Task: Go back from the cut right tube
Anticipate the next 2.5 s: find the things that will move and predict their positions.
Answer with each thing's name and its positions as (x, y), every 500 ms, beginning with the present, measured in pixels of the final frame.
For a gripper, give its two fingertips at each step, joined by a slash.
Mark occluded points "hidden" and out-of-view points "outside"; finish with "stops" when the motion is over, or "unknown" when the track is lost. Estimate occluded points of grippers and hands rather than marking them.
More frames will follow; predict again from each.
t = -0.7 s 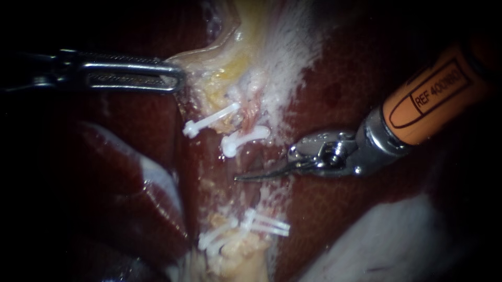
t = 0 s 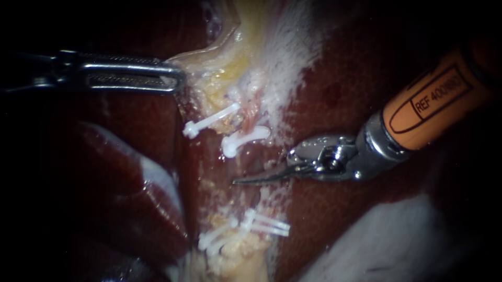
right gripper (curved scissors): (232, 182)/(232, 183) (238, 178)/(241, 188) (243, 175)/(250, 192) (262, 165)/(275, 194) (287, 150)/(302, 187) (308, 134)/(325, 175)

